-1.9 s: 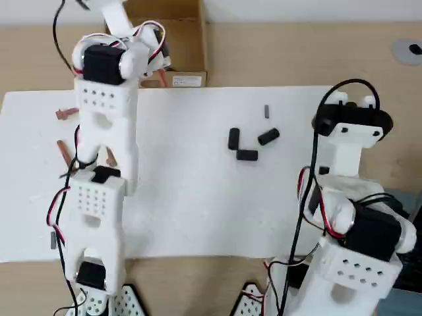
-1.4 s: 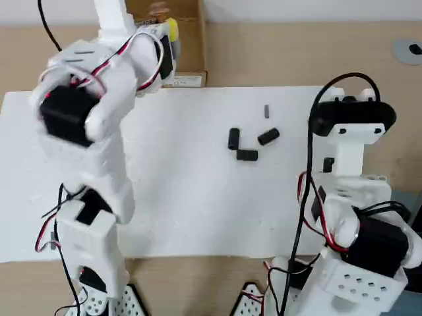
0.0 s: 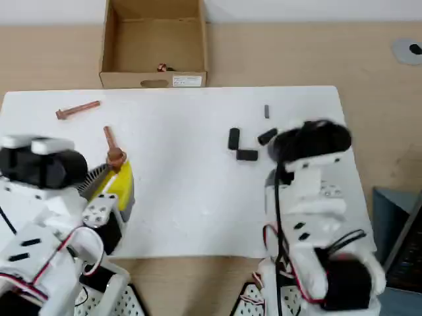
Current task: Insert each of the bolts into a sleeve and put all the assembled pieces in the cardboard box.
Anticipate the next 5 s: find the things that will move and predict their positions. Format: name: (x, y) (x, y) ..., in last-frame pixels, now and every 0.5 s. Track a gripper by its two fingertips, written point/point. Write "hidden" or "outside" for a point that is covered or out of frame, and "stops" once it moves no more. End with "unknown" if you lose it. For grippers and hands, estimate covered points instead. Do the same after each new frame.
copper bolt: (122, 177) (137, 168) (157, 163) (171, 166) (176, 169) (185, 181) (191, 192) (194, 196) (205, 193) (224, 170) hidden
black sleeve: hidden (221, 186) (210, 190) (200, 194) (197, 196) (198, 196) (197, 197) (196, 198) (205, 194) (223, 171) hidden
left gripper: (111, 163)/(127, 161) (120, 158)/(137, 152) (137, 153)/(155, 147) (151, 155)/(169, 149) (158, 157)/(176, 152) (168, 170)/(185, 167) (175, 177)/(195, 177) (174, 172)/(200, 176) (133, 155)/(150, 158) (99, 157)/(104, 156) (102, 169)/(107, 169)
right gripper: (274, 169)/(291, 167) (234, 181)/(249, 175) (205, 196)/(219, 187) (195, 201)/(208, 189) (191, 202)/(204, 189) (192, 202)/(205, 189) (191, 203)/(204, 189) (190, 204)/(204, 191) (199, 199)/(213, 188) (216, 175)/(232, 169) (199, 110)/(215, 104)

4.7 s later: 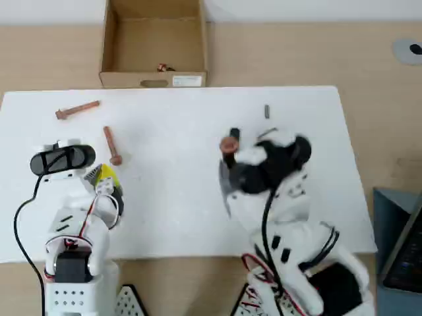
copper bolt: (231, 158) hidden hidden hidden hidden hidden (183, 64) stops
black sleeve: (230, 159) hidden hidden hidden hidden hidden (183, 63) stops
left gripper: (100, 165)/(104, 165) (104, 172)/(109, 171) (98, 176)/(103, 175) stops
right gripper: (222, 163)/(239, 158) (184, 74)/(198, 68) (169, 47)/(182, 41) (175, 58)/(186, 50) (176, 63)/(192, 48) (175, 61)/(195, 41) (180, 55)/(200, 36) (196, 49)/(214, 30) (231, 63)/(253, 48) (240, 90)/(265, 81) (225, 118)/(250, 113)

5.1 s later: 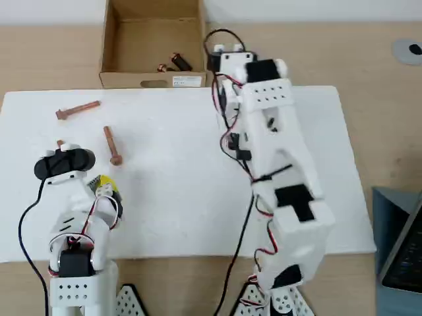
black sleeve: (233, 139) (233, 139) (230, 139) (226, 138) (227, 109) hidden hidden hidden hidden hidden hidden
left gripper: (98, 176)/(103, 175) (98, 176)/(103, 175) (98, 176)/(103, 175) (98, 176)/(103, 175) (98, 176)/(103, 175) (98, 176)/(103, 175) (94, 170)/(98, 169) (88, 162)/(93, 161) (82, 146)/(88, 142) (77, 130)/(83, 122) (70, 120)/(76, 108)
right gripper: (222, 124)/(247, 120) (219, 134)/(243, 130) (218, 138)/(238, 135) (218, 138)/(233, 136) (220, 110)/(234, 108) (251, 107)/(265, 107) (268, 135)/(282, 135) (280, 168)/(294, 169) (277, 172)/(292, 173) (275, 175)/(290, 177) (272, 179)/(287, 180)

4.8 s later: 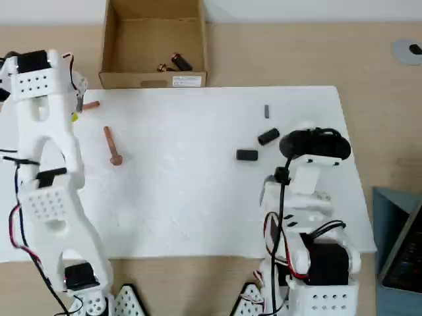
copper bolt: (78, 109) (78, 109) (78, 109) (78, 109) (76, 117) (76, 122) (78, 81) (81, 40) (89, 66) (101, 138) (111, 174)
left gripper: (74, 120)/(80, 111) (64, 121)/(71, 103) (66, 121)/(72, 104) (67, 121)/(73, 104) (67, 121)/(71, 113) (65, 122)/(69, 117) (71, 77)/(79, 73) (76, 31)/(89, 29) (84, 55)/(99, 53) (94, 126)/(109, 123) (98, 162)/(114, 158)
right gripper: (273, 178)/(288, 179) (270, 180)/(286, 182) (270, 180)/(286, 182) (270, 180)/(286, 182) (270, 180)/(286, 182) (270, 180)/(286, 182) (267, 180)/(283, 180) (264, 179)/(280, 178) (260, 182)/(276, 181) (255, 187)/(271, 185) (244, 185)/(260, 181)

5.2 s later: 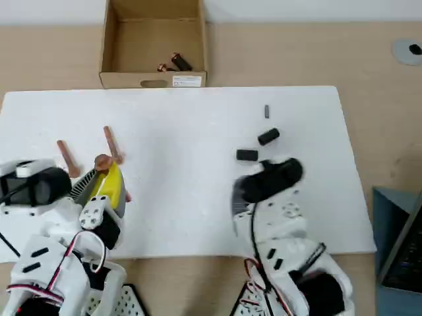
copper bolt: (115, 180) (142, 167) (162, 178) (171, 185) (178, 198) (186, 208) (199, 201) (216, 187) (231, 176) hidden hidden
black sleeve: hidden (199, 199) (191, 204) (187, 206) (188, 206) (189, 208) (199, 200) (216, 186) (230, 175) hidden hidden
left gripper: (98, 168)/(115, 163) (119, 156)/(139, 148) (143, 164)/(162, 158) (154, 172)/(172, 167) (161, 187)/(179, 185) (170, 194)/(191, 197) (152, 189)/(171, 195) (118, 185)/(129, 186) (90, 181)/(95, 180) stops
right gripper: (237, 182)/(253, 178) (193, 206)/(207, 196) (185, 210)/(198, 197) (181, 212)/(194, 199) (182, 212)/(194, 199) (183, 213)/(195, 200) (193, 205)/(206, 193) (209, 190)/(224, 181) (217, 167)/(233, 160) (192, 109)/(206, 102) (167, 51)/(179, 43)

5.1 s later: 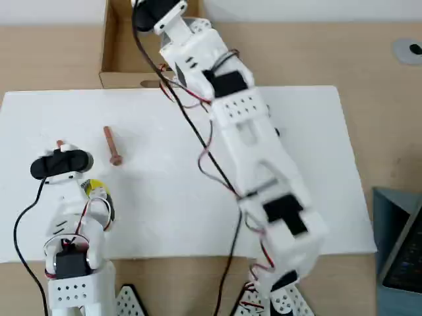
copper bolt: hidden hidden (179, 43) (165, 62) (155, 70) stops
black sleeve: hidden (171, 32) (175, 41) (162, 61) (152, 70) stops
assembled copper bolt and black sleeve: (167, 69) (167, 69) (167, 74) (164, 83) stops
right gripper: (162, 39)/(174, 32) (167, 39)/(178, 28) (165, 58)/(176, 25) (163, 63)/(175, 21) (168, 52)/(179, 13) (184, 51)/(197, 13) (205, 63)/(219, 28) (238, 106)/(251, 76) (252, 157)/(259, 130) (254, 168)/(261, 140) (251, 167)/(257, 142)

